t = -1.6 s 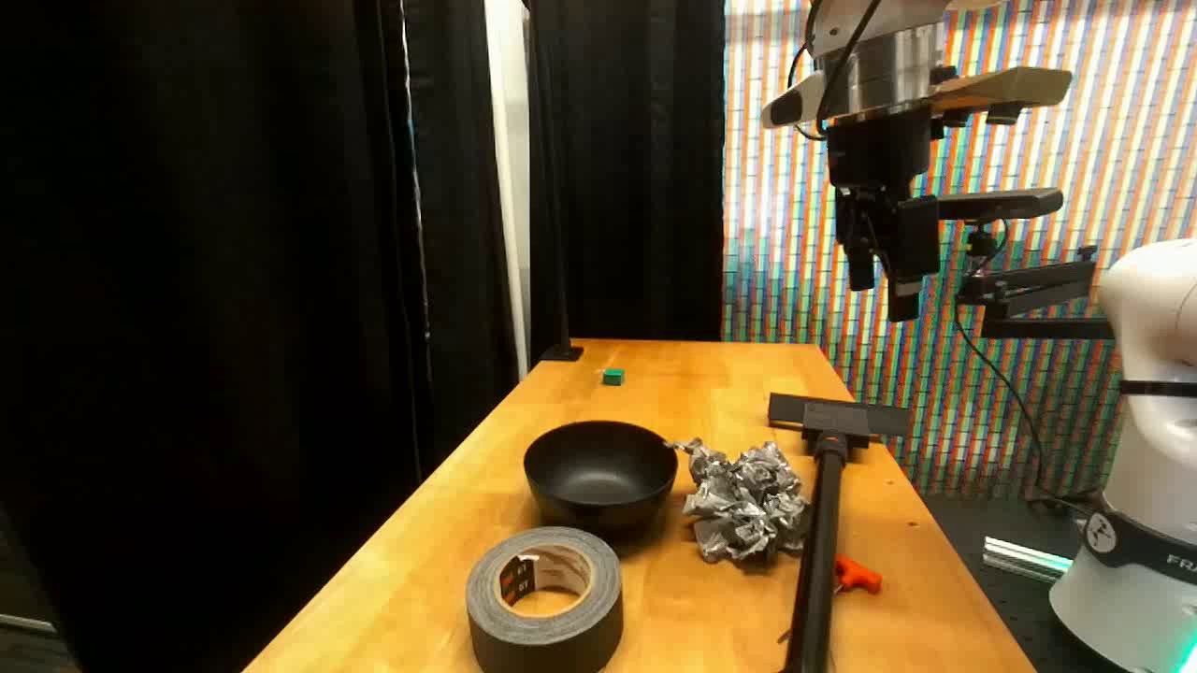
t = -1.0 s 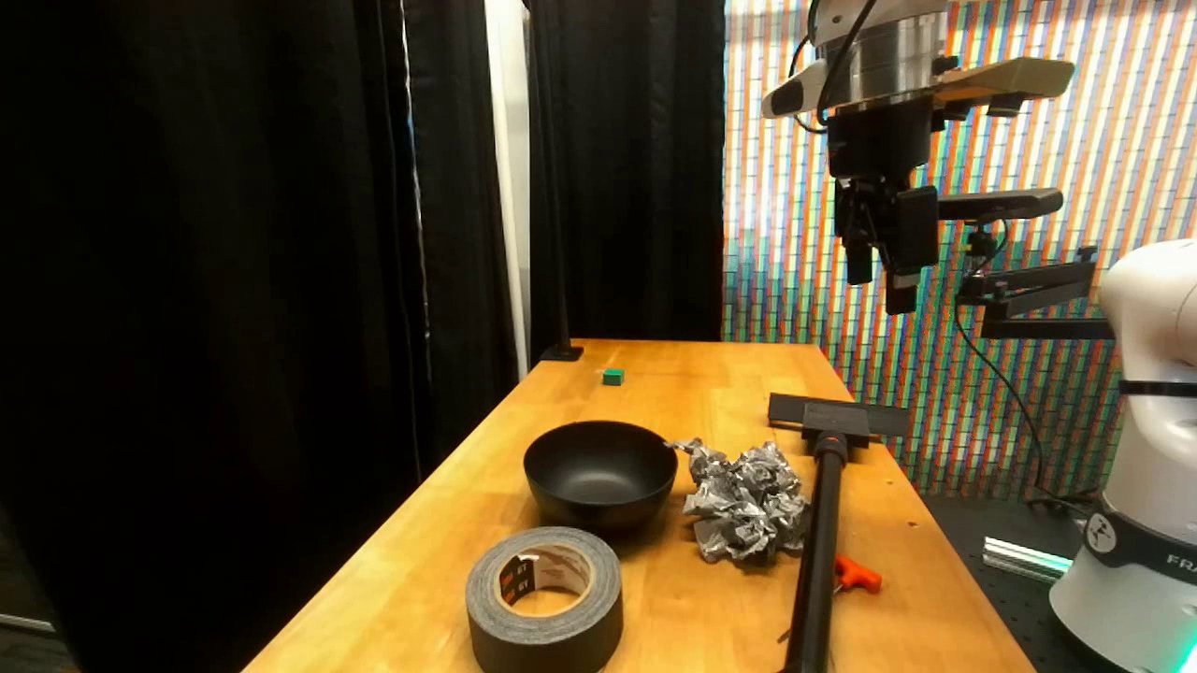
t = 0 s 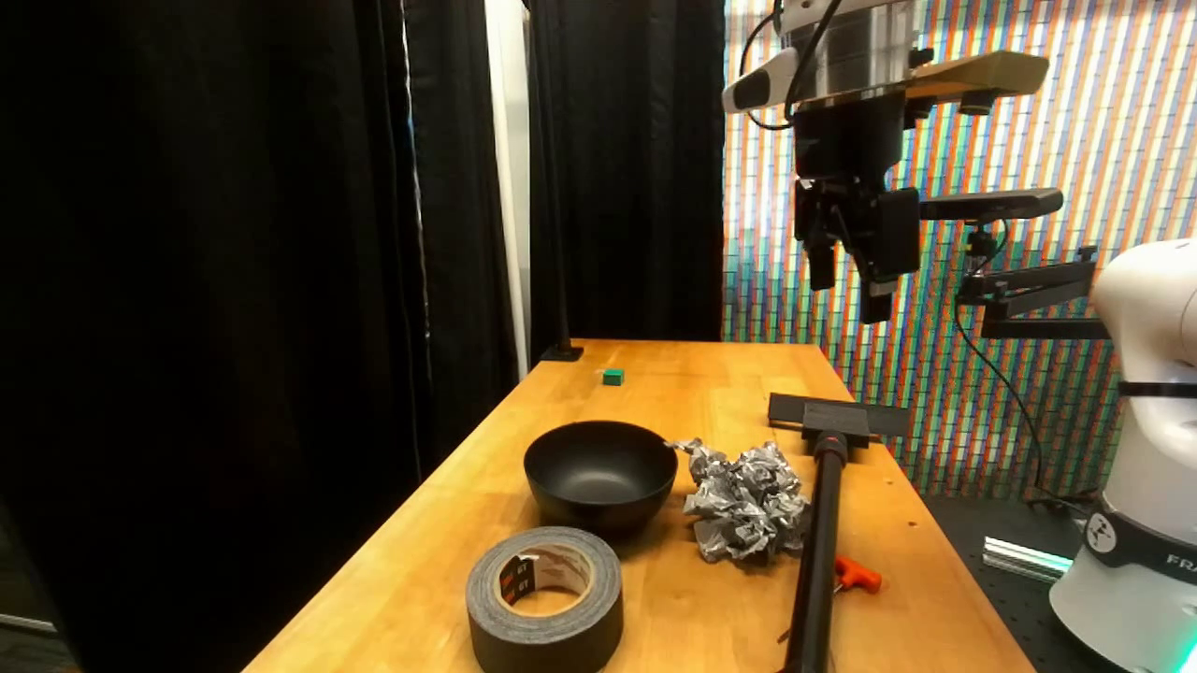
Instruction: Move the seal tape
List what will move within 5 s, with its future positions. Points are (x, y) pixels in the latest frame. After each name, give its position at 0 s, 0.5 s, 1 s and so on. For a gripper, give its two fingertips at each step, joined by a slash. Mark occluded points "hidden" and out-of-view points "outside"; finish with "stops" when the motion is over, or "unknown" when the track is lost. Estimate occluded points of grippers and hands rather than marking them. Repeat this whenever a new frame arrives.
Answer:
gripper: (822, 287)/(871, 318) (716, 279)/(764, 309) (632, 295)/(674, 325) (575, 337)/(621, 373) (538, 377)/(584, 416) (499, 423)/(544, 467) (497, 477)/(547, 525) (513, 486)/(562, 532) (519, 512)/(570, 560) (502, 544)/(554, 595) (495, 567)/(517, 589)

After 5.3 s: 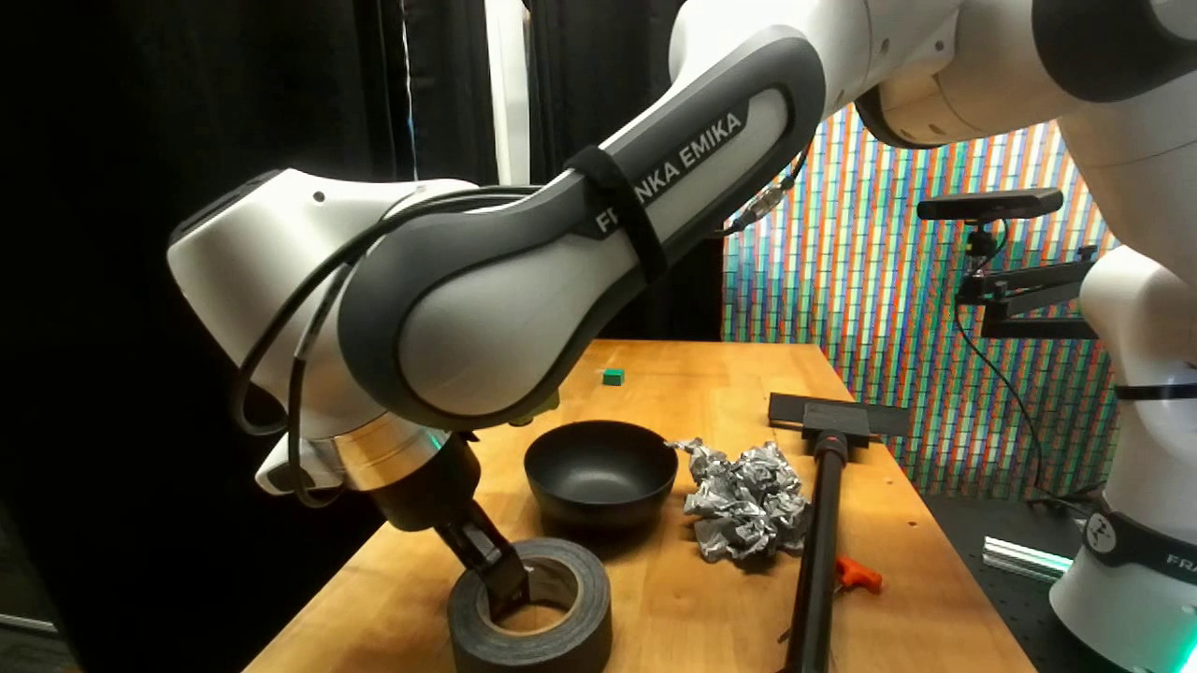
dark gray tape roll: (529, 617) (508, 610) (469, 534) (435, 487) (406, 510) (431, 467) (539, 344) (629, 282) (684, 277) (701, 301) (687, 337)
gripper: (493, 570)/(511, 589) (474, 560)/(492, 580) (440, 465)/(452, 487) (439, 414)/(440, 439) (447, 439)/(434, 466) (445, 428)/(429, 452) (543, 313)/(542, 326) (626, 252)/(630, 260) (679, 260)/(683, 267) (695, 287)/(699, 293) (680, 320)/(685, 327)

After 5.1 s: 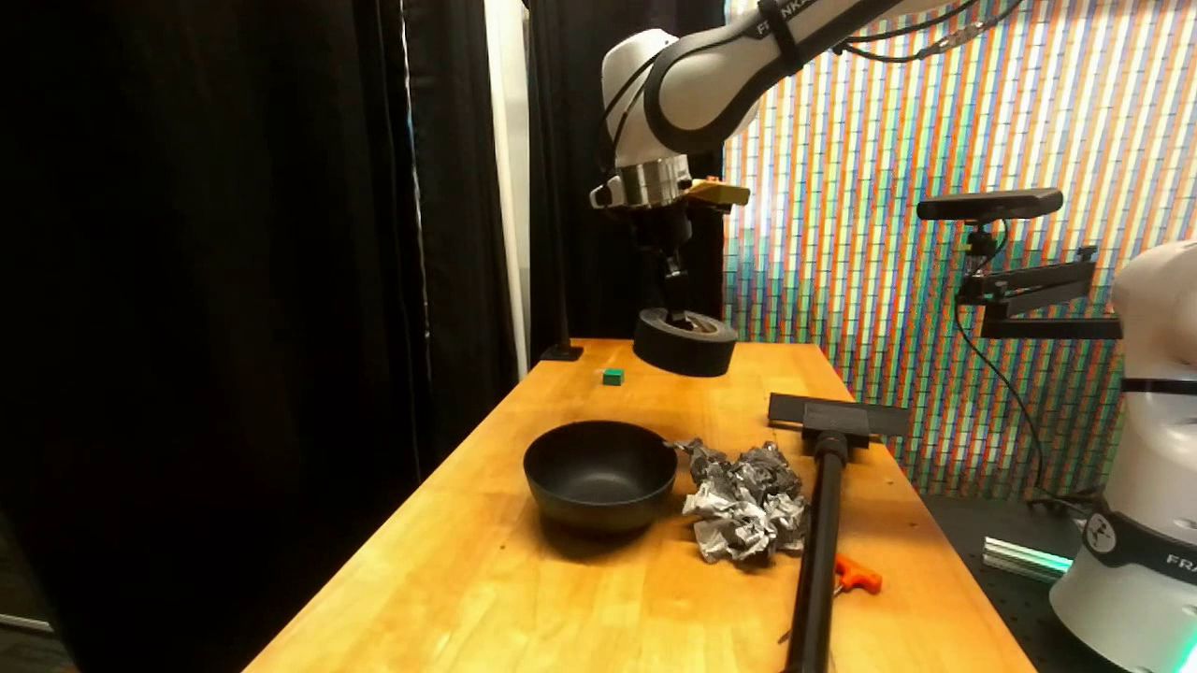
dark gray tape roll: (685, 342) (663, 374) (658, 381) (656, 384) (656, 396) (655, 404) (649, 406) stops
gripper: (676, 325)/(681, 332) (652, 356)/(657, 364) (648, 362)/(653, 369) (650, 366)/(654, 374) (651, 378)/(654, 385) (648, 388)/(651, 395) (639, 388)/(642, 395) stops

